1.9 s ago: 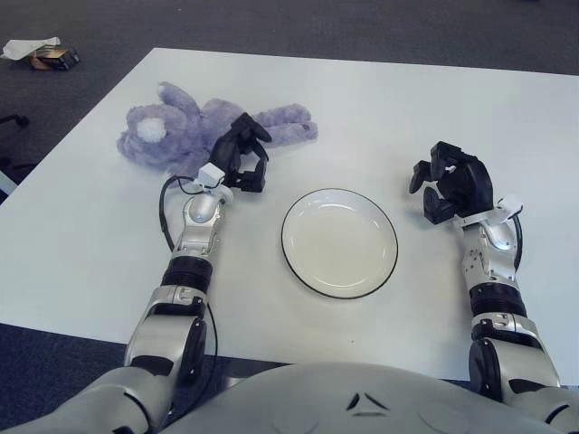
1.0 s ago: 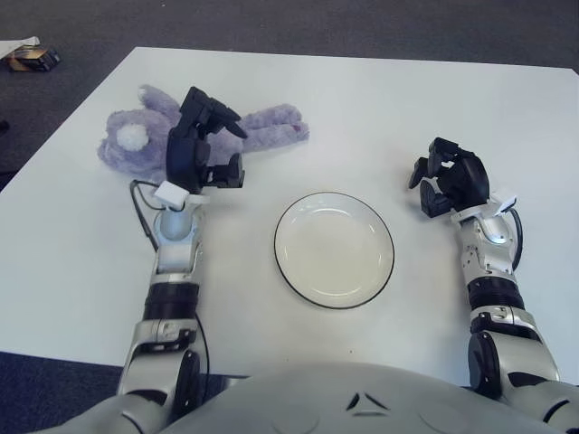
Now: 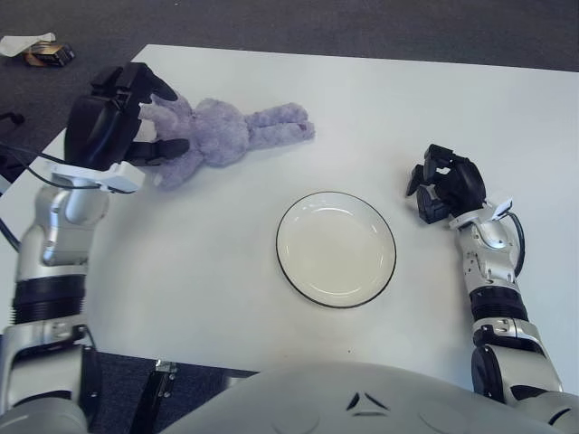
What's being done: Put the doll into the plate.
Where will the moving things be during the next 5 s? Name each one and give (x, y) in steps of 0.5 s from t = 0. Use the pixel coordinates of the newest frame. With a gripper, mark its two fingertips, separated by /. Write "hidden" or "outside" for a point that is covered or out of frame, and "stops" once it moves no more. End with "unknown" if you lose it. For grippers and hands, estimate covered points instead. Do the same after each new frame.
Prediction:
purple plush bunny: (198, 135) (198, 135) (198, 135) (198, 135) (198, 135) (202, 134) (205, 134) (209, 134) (225, 135) stops
left gripper: (189, 145)/(176, 98) (149, 135)/(149, 72) (135, 130)/(138, 71) (130, 143)/(144, 86) (127, 156)/(150, 89) (138, 156)/(163, 95) (150, 156)/(176, 100) (162, 156)/(189, 105) (183, 159)/(205, 107) (193, 162)/(209, 109) (195, 164)/(205, 114)
right gripper: (421, 187)/(427, 181) (418, 191)/(423, 184) (416, 192)/(422, 185) (415, 193)/(421, 187) (415, 193)/(421, 187) (415, 194)/(421, 188) (415, 195)/(421, 189) stops

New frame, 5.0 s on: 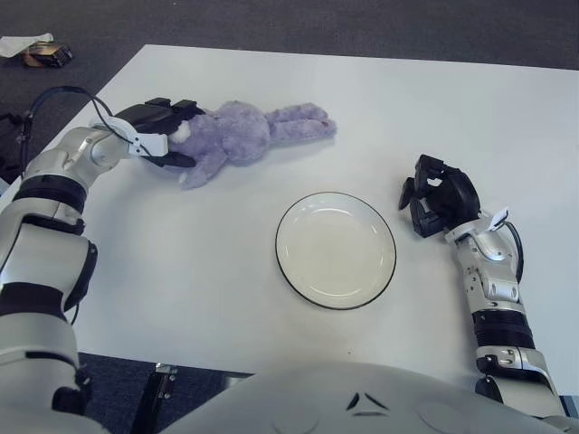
purple plush bunny: (228, 135) (228, 135) (228, 135) (236, 131) (246, 127) (257, 114) (269, 95) (296, 77) (313, 65) (328, 79) (322, 83)
left gripper: (195, 164)/(205, 114) (194, 160)/(203, 114) (192, 156)/(201, 113) (202, 155)/(210, 111) (215, 153)/(222, 108) (223, 145)/(234, 101) (228, 130)/(246, 90) (235, 109)/(256, 71) (244, 98)/(266, 58) (269, 104)/(296, 67) (276, 106)/(305, 71)
right gripper: (413, 199)/(419, 193) (413, 199)/(419, 193) (413, 200)/(419, 193) (414, 197)/(420, 191) (416, 193)/(421, 187) (416, 191)/(421, 185) (415, 190)/(421, 184) (415, 190)/(421, 184) (426, 181)/(432, 171) (432, 127)/(440, 112) (425, 114)/(436, 97)

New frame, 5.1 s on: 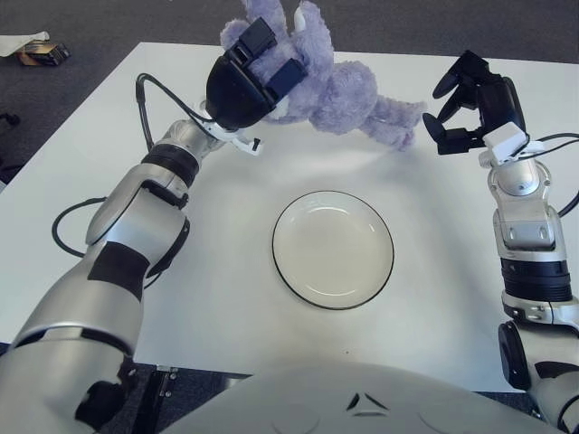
purple plush bunny: (320, 83) (320, 88) (324, 89) (327, 91) (333, 92) (342, 91) stops
left gripper: (276, 106)/(306, 71) (284, 112)/(312, 83) (290, 114)/(320, 86) (296, 115)/(327, 88) (302, 115)/(335, 88) (309, 113)/(343, 86) (311, 111)/(345, 83) (313, 109)/(347, 80) (314, 108)/(348, 78) (314, 107)/(348, 76) (315, 106)/(350, 74)
right gripper: (423, 114)/(434, 96) (411, 112)/(422, 89) (401, 120)/(407, 81) (391, 129)/(391, 73) (383, 131)/(379, 66) (375, 123)/(372, 61) (369, 128)/(367, 68) (363, 131)/(363, 73) (357, 133)/(360, 74) (355, 129)/(358, 67) (360, 126)/(362, 69)

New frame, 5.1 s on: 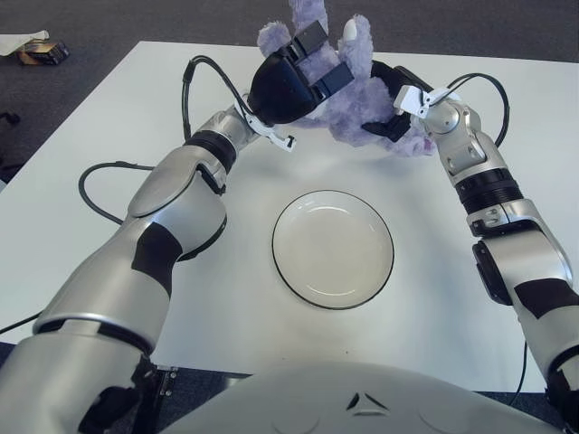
purple plush bunny: (346, 89) (350, 89) (355, 88) (364, 88) (373, 87) (376, 89) (380, 96) (385, 102) (392, 108) (397, 107) (403, 101)
left gripper: (315, 106)/(351, 74) (314, 105)/(353, 65) (314, 106)/(353, 56) (317, 106)/(352, 47) (334, 100)/(355, 38) (340, 94)/(359, 35) (346, 87)/(366, 27) (347, 83)/(368, 23) (340, 84)/(365, 25) (333, 96)/(362, 35) (326, 115)/(360, 50)
right gripper: (362, 126)/(363, 70) (366, 124)/(364, 71) (370, 123)/(369, 71) (377, 123)/(380, 71) (381, 125)/(390, 73) (384, 126)/(392, 73) (390, 128)/(391, 73) (396, 129)/(391, 74) (402, 130)/(391, 79) (408, 126)/(394, 77) (415, 120)/(400, 69)

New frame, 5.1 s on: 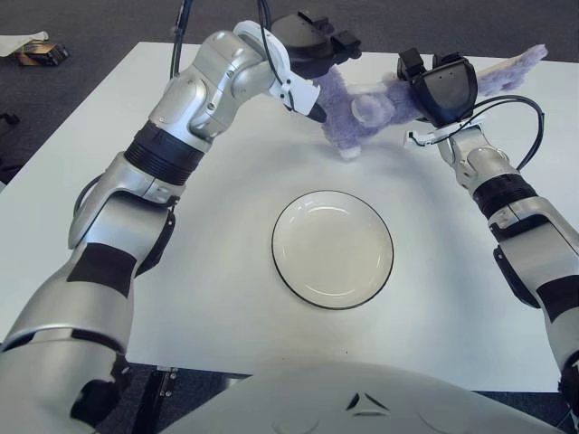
purple plush bunny: (404, 100) (406, 92) (408, 93) (410, 93) (414, 91) (418, 90) (421, 89) (421, 92) (413, 95) stops
left gripper: (325, 119)/(359, 53) (326, 125)/(356, 71) (328, 126)/(350, 73) (331, 128)/(345, 75) (334, 126)/(341, 73) (340, 123)/(341, 68) (346, 122)/(343, 67) (352, 122)/(349, 74) (353, 125)/(353, 80) (351, 132)/(355, 81) (350, 136)/(356, 81)
right gripper: (416, 118)/(402, 68) (413, 111)/(399, 59) (412, 112)/(398, 59) (411, 113)/(397, 60) (412, 112)/(397, 60) (414, 111)/(400, 58) (416, 110)/(402, 57) (414, 112)/(403, 59) (402, 112)/(392, 60) stops

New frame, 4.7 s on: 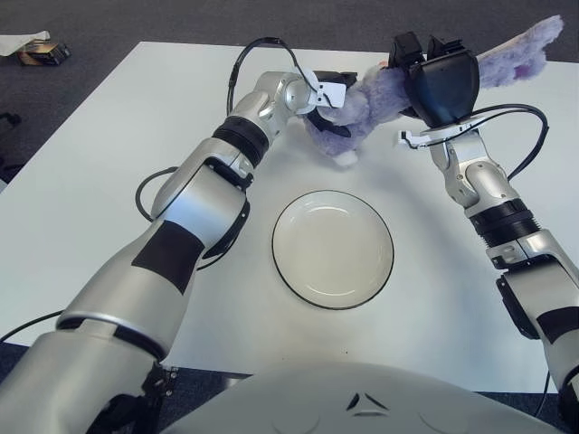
purple plush bunny: (413, 94) (413, 92) (406, 91) (400, 89) (389, 88) (357, 90) (325, 91) (302, 92) (296, 90) (313, 87) (329, 84)
left gripper: (351, 136)/(356, 81) (349, 136)/(356, 81) (343, 133)/(352, 80) (337, 130)/(348, 79) (328, 127)/(340, 78) (307, 126)/(318, 77) (286, 125)/(296, 77) (270, 124)/(279, 75) (264, 120)/(274, 71) (266, 114)/(282, 66) (268, 107)/(291, 60)
right gripper: (400, 111)/(392, 61) (399, 110)/(391, 60) (397, 109)/(392, 60) (396, 108)/(393, 61) (402, 107)/(403, 62) (443, 103)/(445, 63) (483, 100)/(487, 64) (500, 109)/(507, 84) (481, 132)/(492, 123) (456, 134)/(467, 122) (431, 137)/(442, 122)

